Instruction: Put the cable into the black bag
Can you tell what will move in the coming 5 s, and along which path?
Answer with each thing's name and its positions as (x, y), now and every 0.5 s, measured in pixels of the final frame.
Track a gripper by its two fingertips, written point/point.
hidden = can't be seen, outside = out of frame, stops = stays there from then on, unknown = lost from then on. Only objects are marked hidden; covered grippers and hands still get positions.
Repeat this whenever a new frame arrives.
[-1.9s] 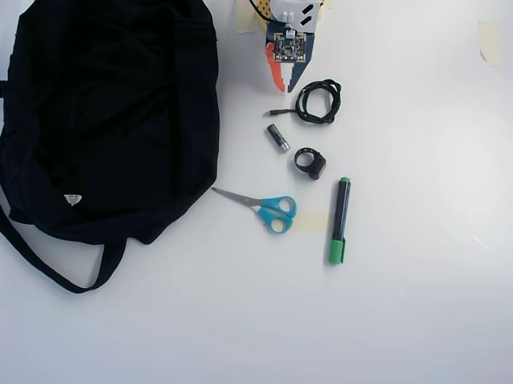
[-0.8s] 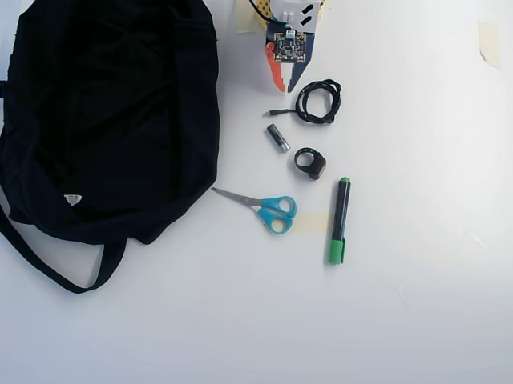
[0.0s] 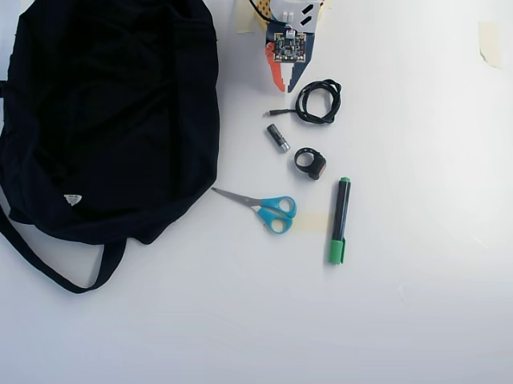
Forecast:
gripper: (291, 93)/(291, 93) (291, 93)/(291, 93) (291, 93)/(291, 93) (291, 93)/(291, 93) (299, 110)/(299, 110) (330, 118)/(330, 118) (349, 173)/(349, 173) (323, 208)/(323, 208) (318, 207)/(318, 207) (325, 149)/(325, 149) (322, 125)/(322, 126)

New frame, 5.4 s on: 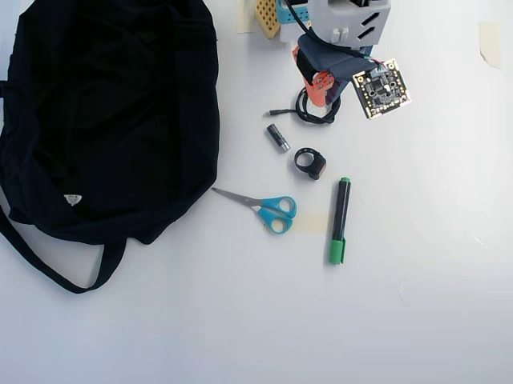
coiled black cable: (314, 103) (314, 103) (314, 103) (314, 103) (314, 103) (314, 103) (314, 103) (314, 103) (321, 105) (335, 108) (340, 109)
gripper: (330, 120)/(330, 120) (349, 109)/(349, 109) (345, 110)/(345, 110) (341, 103)/(341, 103) (330, 111)/(320, 121) (333, 113)/(313, 129) (335, 108)/(309, 129) (330, 112)/(304, 131) (328, 115)/(315, 125) (329, 115)/(326, 117) (330, 115)/(329, 116)

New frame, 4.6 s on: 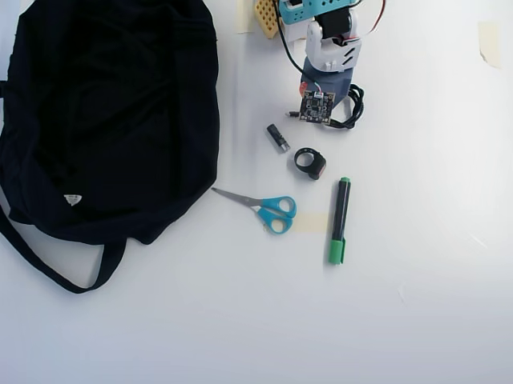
coiled black cable: (337, 108) (341, 109) (341, 111) (318, 112) (263, 110) (207, 108) (169, 95) (132, 81) (102, 70) stops
gripper: (329, 115)/(327, 116) (332, 117)/(331, 117) (340, 123)/(340, 123) (311, 137)/(311, 137) (260, 141)/(260, 141) (192, 120)/(191, 120) (98, 83)/(98, 83) (117, 98)/(78, 72) (269, 112)/(269, 112) (288, 83)/(288, 83) (291, 85)/(290, 85)

